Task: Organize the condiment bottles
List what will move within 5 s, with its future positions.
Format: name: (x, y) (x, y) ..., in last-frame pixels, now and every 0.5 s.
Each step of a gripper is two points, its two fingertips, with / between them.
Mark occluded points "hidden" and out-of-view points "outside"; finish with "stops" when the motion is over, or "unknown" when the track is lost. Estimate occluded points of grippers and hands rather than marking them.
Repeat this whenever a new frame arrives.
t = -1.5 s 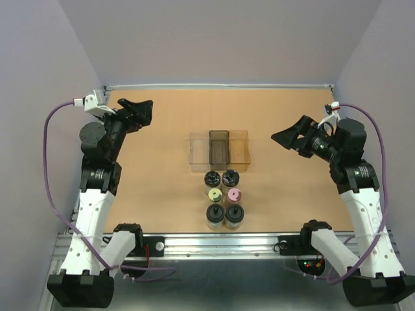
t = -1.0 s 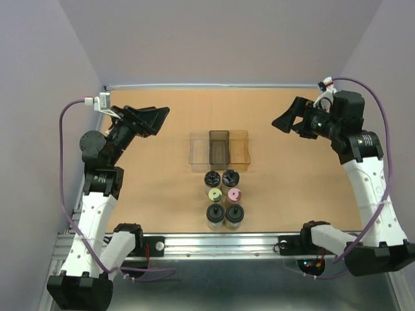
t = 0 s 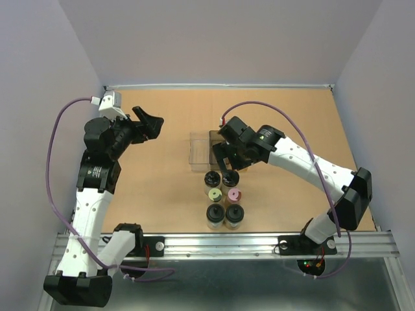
white spice jar with glossy black cap: (230, 181) (230, 181) (230, 181) (233, 177) (236, 140) (239, 140) (239, 143) (238, 140) (237, 136) stops
robot's left gripper: (142, 122)/(162, 118) (139, 126)/(160, 122) (138, 127)/(159, 123) (138, 128)/(159, 124) (138, 128)/(159, 124) (138, 128)/(159, 125) (139, 132)/(160, 128) (137, 132)/(159, 129) (137, 132)/(159, 129) (138, 128)/(159, 124) (139, 127)/(159, 122)
robot's right gripper: (223, 172)/(245, 163) (221, 179)/(241, 171) (222, 182)/(239, 175) (225, 178)/(241, 173) (230, 136)/(247, 133) (236, 135)/(252, 132) (232, 139)/(247, 137) (230, 131)/(244, 129) (228, 129)/(248, 126) (223, 137)/(245, 130) (201, 176)/(221, 164)

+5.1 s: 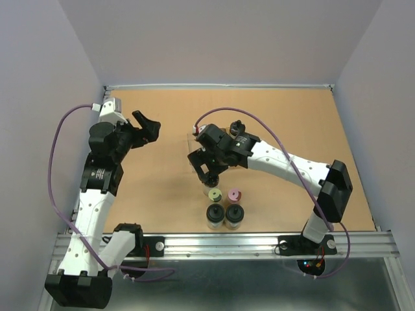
white spice jar with glossy black cap: (211, 183) (211, 181) (211, 180) (219, 164) (232, 153) (240, 146) (239, 148) hidden hidden hidden (239, 148)
robot's right gripper: (200, 178)/(220, 166) (203, 187)/(220, 177) (204, 180)/(218, 172) (237, 142)/(254, 139) (237, 144)/(253, 141) (234, 150)/(249, 147) (233, 152)/(249, 149) (232, 143)/(254, 139) (221, 178)/(242, 169) (227, 195)/(246, 186) (226, 200)/(240, 193)

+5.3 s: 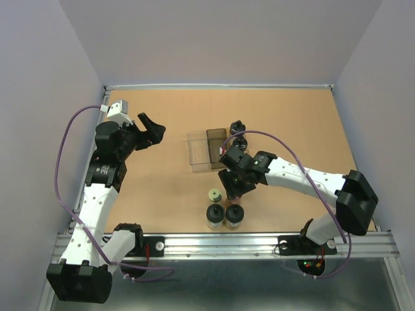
pink-capped spice bottle: (233, 198) (215, 154) (215, 143) (216, 136) stops
yellow-green-capped spice bottle: (215, 197) (215, 197) (215, 197) (215, 197) (215, 197) (215, 197) (215, 197) (215, 197) (215, 197) (214, 193) (212, 171)
robot's right gripper: (228, 198)/(240, 193) (212, 154)/(224, 149) (213, 133)/(225, 129) (211, 137)/(222, 133) (211, 137)/(222, 133) (208, 133)/(228, 127) (205, 172)/(225, 161) (199, 197)/(219, 185) (206, 197)/(217, 190) (209, 199)/(219, 193) (206, 162)/(218, 157)

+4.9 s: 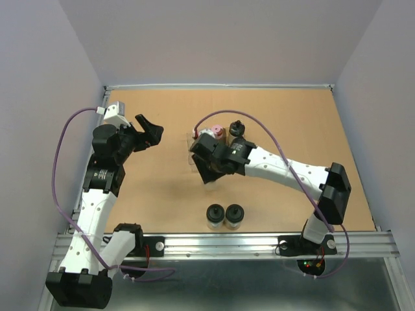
yellow-green-capped spice bottle: (211, 180) (219, 137) (217, 146) (218, 150) stops
clear bottle with black spout lid: (215, 216) (215, 216) (215, 216) (215, 216) (215, 216) (215, 216) (215, 216) (215, 216) (215, 216) (214, 210) (208, 177)
robot's left gripper: (143, 132)/(162, 127) (142, 133)/(162, 128) (142, 134)/(161, 129) (141, 134)/(161, 130) (142, 135)/(162, 131) (175, 144)/(192, 150) (212, 184)/(224, 201) (215, 197)/(227, 217) (213, 203)/(225, 222) (212, 206)/(222, 221) (203, 152)/(220, 163)
robot's right gripper: (205, 176)/(216, 170) (214, 134)/(227, 131) (212, 140)/(224, 136) (214, 148)/(225, 145) (209, 152)/(228, 146) (214, 130)/(236, 123) (239, 120)/(266, 116) (244, 124)/(271, 122) stops

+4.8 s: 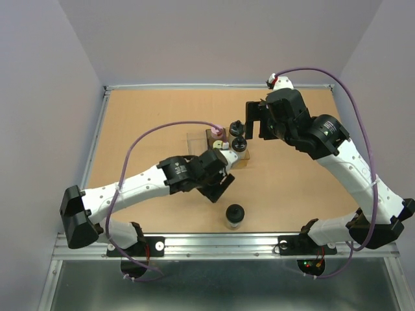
clear bottle with black spout lid: (211, 190) (202, 153) (196, 127) (198, 134) stops
clear bottle with black spout lid: (234, 216) (234, 216) (234, 216) (234, 216) (234, 216) (234, 216) (234, 216) (234, 216) (234, 216) (234, 217) (229, 193)
robot's left gripper: (206, 181)/(219, 194) (180, 118)/(199, 124) (190, 118)/(205, 122) (189, 130)/(204, 134) (191, 130)/(205, 132) (190, 128)/(205, 131) (185, 121)/(206, 125) (228, 185)/(239, 203) (233, 199)/(241, 219) (233, 204)/(241, 224) (233, 202)/(242, 218)
robot's right gripper: (245, 127)/(272, 124) (245, 129)/(272, 126) (245, 136)/(271, 133) (247, 139)/(273, 136) (246, 141)/(272, 139) (246, 143)/(271, 140) (245, 143)/(271, 140) (249, 139)/(275, 138) (251, 138)/(277, 137) stops

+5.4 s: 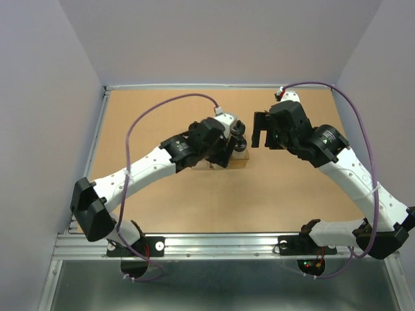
clear bottle with black spout lid: (196, 135) (196, 135) (200, 130) (201, 128) (201, 128) hidden hidden hidden (201, 128) stops
clear bottle with black spout lid: (219, 157) (196, 135) (199, 133) (196, 137) (196, 141) stops
robot's left gripper: (213, 150)/(230, 158) (186, 128)/(203, 131) (190, 127)/(206, 129) (185, 132)/(202, 134) (187, 137)/(203, 141) (191, 136)/(207, 141) (192, 137)/(207, 142) (189, 134)/(206, 139) (185, 123)/(206, 127) (174, 108)/(197, 111) (165, 103)/(188, 103)
robot's right gripper: (253, 137)/(279, 137) (254, 136)/(280, 136) (254, 136)/(280, 136) (253, 137)/(279, 137) (253, 137)/(279, 137) (254, 138)/(280, 138) (254, 139)/(280, 138) (253, 140)/(279, 139) (254, 140)/(279, 139) (262, 137)/(288, 136) (278, 139)/(303, 140)

